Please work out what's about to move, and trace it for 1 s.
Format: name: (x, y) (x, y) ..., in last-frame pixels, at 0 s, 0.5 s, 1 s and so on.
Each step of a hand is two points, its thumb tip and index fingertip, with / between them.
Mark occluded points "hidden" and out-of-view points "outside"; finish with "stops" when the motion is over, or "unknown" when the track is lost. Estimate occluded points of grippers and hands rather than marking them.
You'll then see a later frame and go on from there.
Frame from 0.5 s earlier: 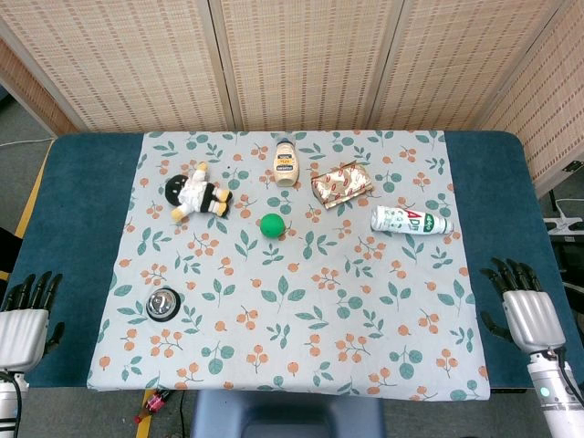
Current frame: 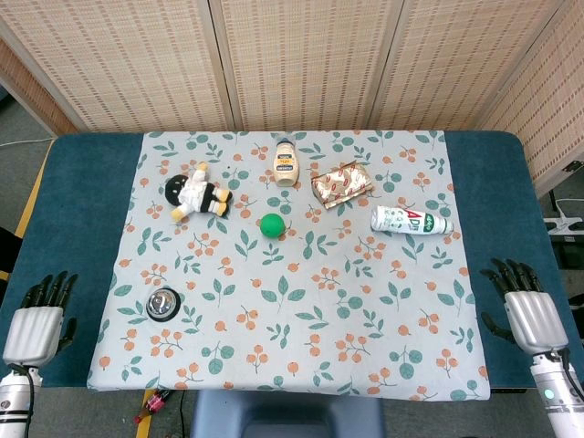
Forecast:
left robot hand: (74, 318)/(76, 275) (142, 303)/(155, 266) (159, 299)/(170, 265)

